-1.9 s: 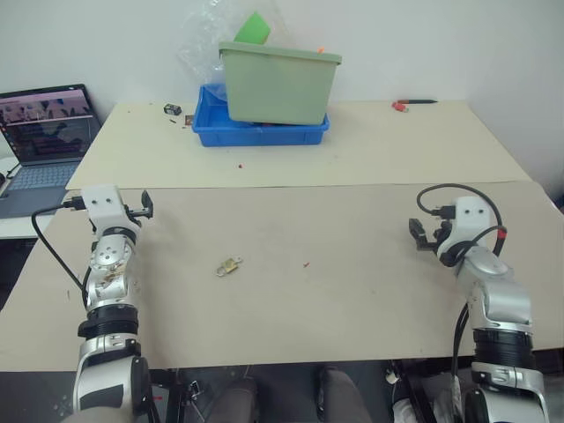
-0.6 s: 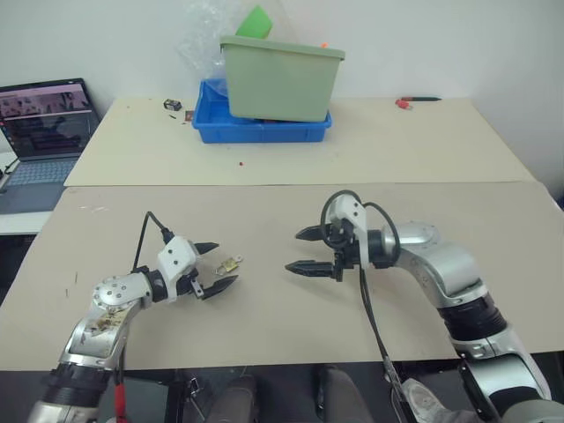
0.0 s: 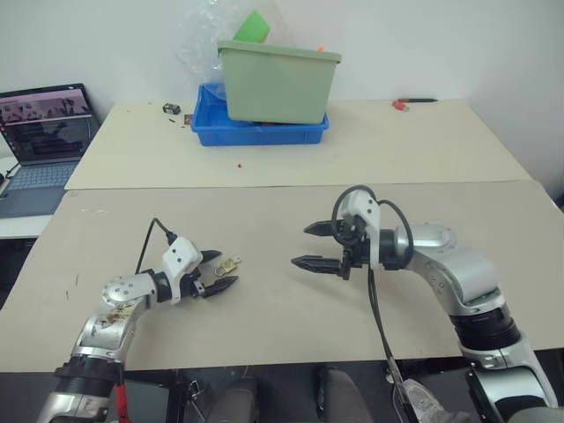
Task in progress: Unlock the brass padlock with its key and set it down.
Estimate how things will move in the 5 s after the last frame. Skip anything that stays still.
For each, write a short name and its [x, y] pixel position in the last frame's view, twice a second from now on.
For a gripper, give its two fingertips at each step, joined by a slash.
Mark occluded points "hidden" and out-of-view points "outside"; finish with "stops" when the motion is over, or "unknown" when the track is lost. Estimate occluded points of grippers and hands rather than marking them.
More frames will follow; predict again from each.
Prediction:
brass padlock: [227, 268] [235, 263] [275, 247] [276, 248] stops
small silver key: [237, 261] [247, 258] [289, 244] [291, 245] [293, 244] [294, 244] [295, 245] stops
left gripper: [222, 253]/[239, 278] [238, 257]/[243, 267] [282, 239]/[280, 253] stops
right gripper: [291, 261]/[303, 230] [292, 256]/[305, 227] [300, 234]/[317, 213] [297, 250]/[309, 231] [296, 244]/[303, 235] [295, 239]/[299, 237] [295, 240]/[299, 237] [294, 241]/[300, 236] [293, 247]/[297, 242] [291, 250]/[294, 246] [289, 249]/[292, 245]

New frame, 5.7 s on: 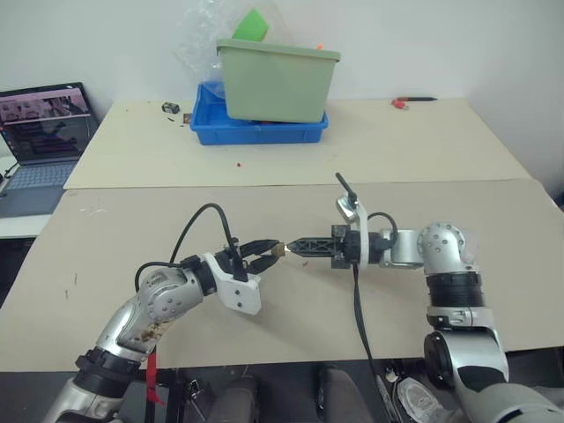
brass padlock: [273, 251] [274, 251] [276, 250] [278, 249] [277, 249] [275, 248] [271, 245] [270, 243] [267, 241] [283, 240] [283, 241]
left gripper: [279, 241]/[279, 256] [281, 241]/[280, 256] [283, 240]/[282, 256] [284, 240]/[283, 256] [284, 240]/[283, 255] [282, 239]/[282, 254] [279, 236]/[279, 251] [276, 234]/[277, 249] [283, 225]/[287, 266] [268, 219]/[279, 242] [268, 236]/[270, 239]
right gripper: [286, 247]/[288, 245] [287, 248]/[291, 244] [288, 251]/[294, 245] [289, 254]/[298, 247] [285, 252]/[292, 246] [282, 250]/[287, 245] [279, 248]/[283, 244] [275, 245]/[279, 242] [271, 243]/[275, 241] [286, 242]/[290, 240] [286, 243]/[290, 241]

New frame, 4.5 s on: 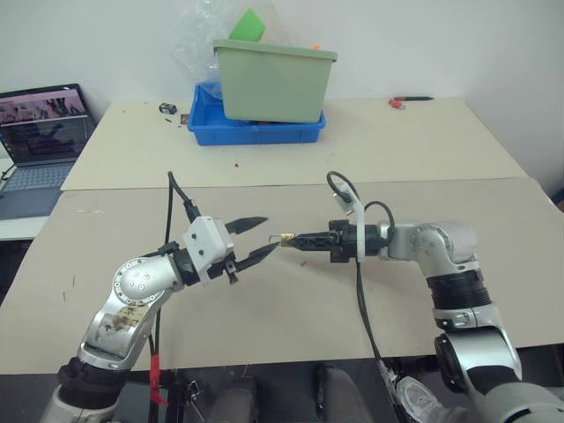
brass padlock: [283, 240] [283, 241] [281, 238] [279, 237] [277, 235] [274, 240] [283, 241] [301, 244] [328, 265] stops
left gripper: [268, 219]/[279, 242] [268, 236]/[270, 239] [267, 235]/[269, 238] [269, 234]/[271, 236] [269, 232]/[271, 235] [269, 232]/[271, 235] [265, 239]/[266, 242] [263, 250]/[265, 253] [279, 259]/[280, 262] [277, 268]/[278, 270] [286, 263]/[287, 266]
right gripper: [286, 242]/[290, 240] [286, 243]/[290, 241] [285, 241]/[289, 238] [282, 240]/[286, 237] [281, 237]/[285, 235] [277, 244]/[281, 241] [286, 246]/[291, 243] [305, 249]/[309, 246] [330, 267]/[333, 265] [332, 269]/[337, 265] [346, 276]/[356, 263]

